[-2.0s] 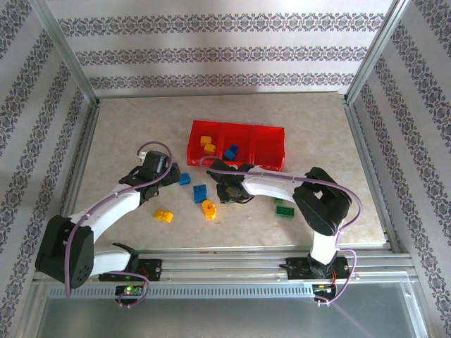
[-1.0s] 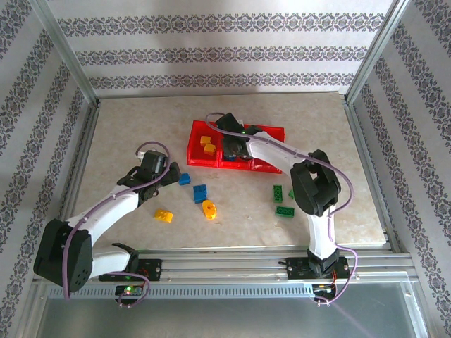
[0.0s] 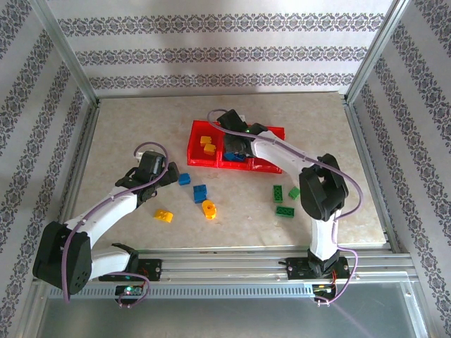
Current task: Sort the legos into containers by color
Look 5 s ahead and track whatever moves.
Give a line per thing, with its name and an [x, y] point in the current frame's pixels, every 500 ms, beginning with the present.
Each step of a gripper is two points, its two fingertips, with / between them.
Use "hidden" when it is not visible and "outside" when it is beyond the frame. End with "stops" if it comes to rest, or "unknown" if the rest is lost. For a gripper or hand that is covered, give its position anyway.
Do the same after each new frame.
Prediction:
robot's left gripper: [148, 177]/[172, 170] [148, 178]/[172, 170] [151, 179]/[174, 172] [151, 179]/[174, 172] [152, 180]/[175, 172] [152, 180]/[175, 172] [152, 180]/[175, 172] [152, 180]/[175, 172] [152, 180]/[175, 173] [148, 187]/[171, 179] [142, 199]/[165, 191]
robot's right gripper: [231, 145]/[243, 143] [248, 161]/[263, 161] [278, 177]/[295, 182] [292, 188]/[308, 197] [288, 188]/[302, 197] [289, 190]/[297, 195] [290, 190]/[296, 193] [285, 175]/[291, 178] [270, 155]/[276, 156] [261, 150]/[270, 151] [259, 150]/[272, 152]

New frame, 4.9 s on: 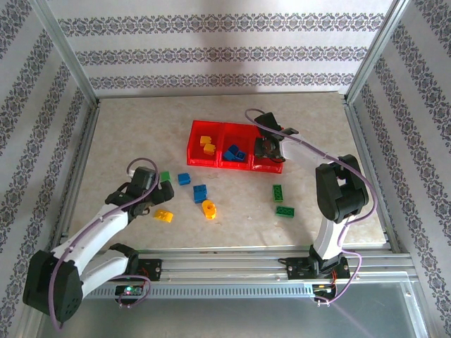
robot's left gripper: [143, 198]/[167, 189] [140, 210]/[163, 200] [145, 215]/[166, 203] [145, 222]/[166, 210] [151, 223]/[168, 216] [155, 222]/[165, 218] [157, 221]/[165, 218] [166, 205]/[173, 202] [181, 166]/[188, 164] [193, 145]/[200, 145] [192, 144]/[201, 143]
robot's right gripper: [259, 150]/[271, 152] [254, 146]/[278, 150] [260, 150]/[285, 155] [264, 151]/[289, 156] [265, 152]/[290, 158] [269, 149]/[294, 156] [273, 153]/[297, 161] [275, 163]/[299, 171] [281, 175]/[304, 187] [282, 186]/[305, 197] [277, 193]/[301, 201]

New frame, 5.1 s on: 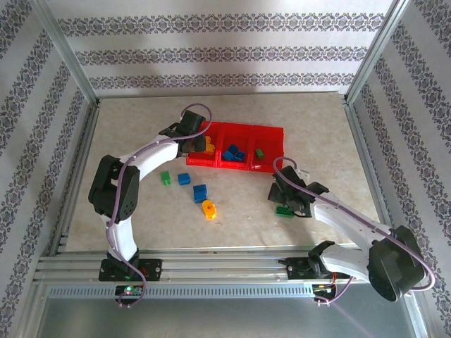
long green lego brick: hidden hidden hidden [277, 193] [277, 193] [273, 191] [261, 178] [261, 157] [264, 152] [266, 152] [269, 155]
robot's left gripper: [192, 144]/[200, 143] [191, 144]/[202, 143] [184, 143]/[205, 141] [170, 153]/[195, 150] [159, 164]/[184, 159] [158, 169]/[182, 162] [157, 172]/[181, 165] stops
robot's right gripper: [277, 193]/[299, 201] [271, 194]/[292, 200] [269, 194]/[288, 198] [270, 192]/[286, 195] [269, 191]/[282, 193] [270, 191]/[276, 192] [256, 180]/[263, 180] [256, 153]/[262, 154] [261, 148]/[267, 148] [264, 151]/[270, 151] [261, 151]/[273, 150]

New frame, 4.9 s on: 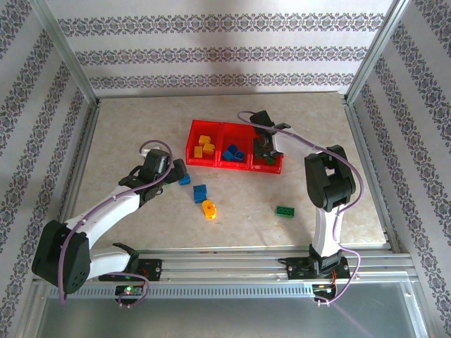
robot's right gripper: [261, 151]/[273, 151] [262, 139]/[277, 139] [271, 150]/[286, 152] [277, 194]/[294, 201] [275, 211]/[291, 220] [274, 207]/[290, 217] [271, 199]/[286, 207] [271, 202]/[279, 205] [270, 198]/[276, 200] [264, 176]/[271, 178] [266, 145]/[273, 145]

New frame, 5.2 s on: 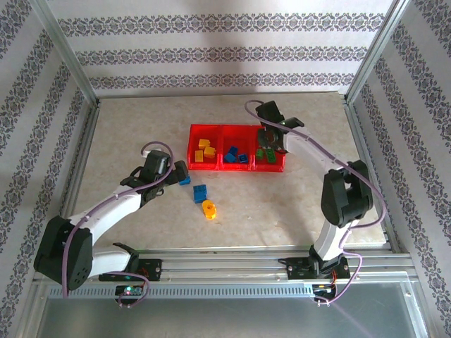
robot's left gripper: [159, 175]/[181, 168] [158, 175]/[181, 168] [158, 175]/[181, 168] [166, 173]/[189, 169] [173, 178]/[193, 176] [176, 177]/[194, 176] [177, 177]/[193, 176] [180, 178]/[191, 177] [181, 173]/[191, 172] [205, 153]/[216, 154] [225, 140]/[235, 142]
robot's right gripper: [267, 141]/[273, 141] [263, 143]/[270, 142] [262, 144]/[273, 143] [262, 140]/[275, 139] [264, 139]/[290, 141] [268, 144]/[294, 147] [267, 145]/[293, 148] [267, 148]/[292, 151] [270, 147]/[294, 152] [272, 150]/[296, 156] [276, 150]/[301, 156]

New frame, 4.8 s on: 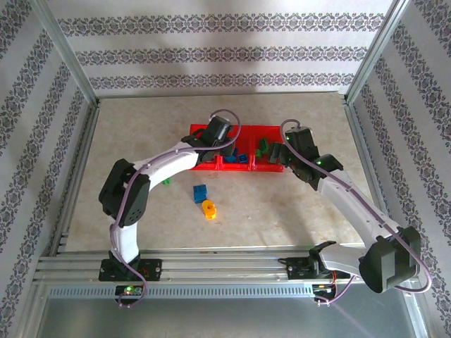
robot's left gripper: [219, 143]/[229, 144] [232, 138]/[241, 140] [233, 141]/[244, 144] [232, 141]/[245, 145] [209, 156]/[229, 161] [192, 191]/[217, 197] [193, 200]/[218, 206] [187, 206]/[207, 210] [192, 208]/[209, 212] [198, 209]/[207, 211] [197, 192]/[207, 193]
robot's right gripper: [275, 150]/[300, 156] [277, 150]/[301, 156] [277, 151]/[302, 157] [276, 151]/[301, 158] [275, 151]/[299, 158] [271, 151]/[296, 158] [270, 152]/[294, 158] [268, 151]/[292, 158] stops

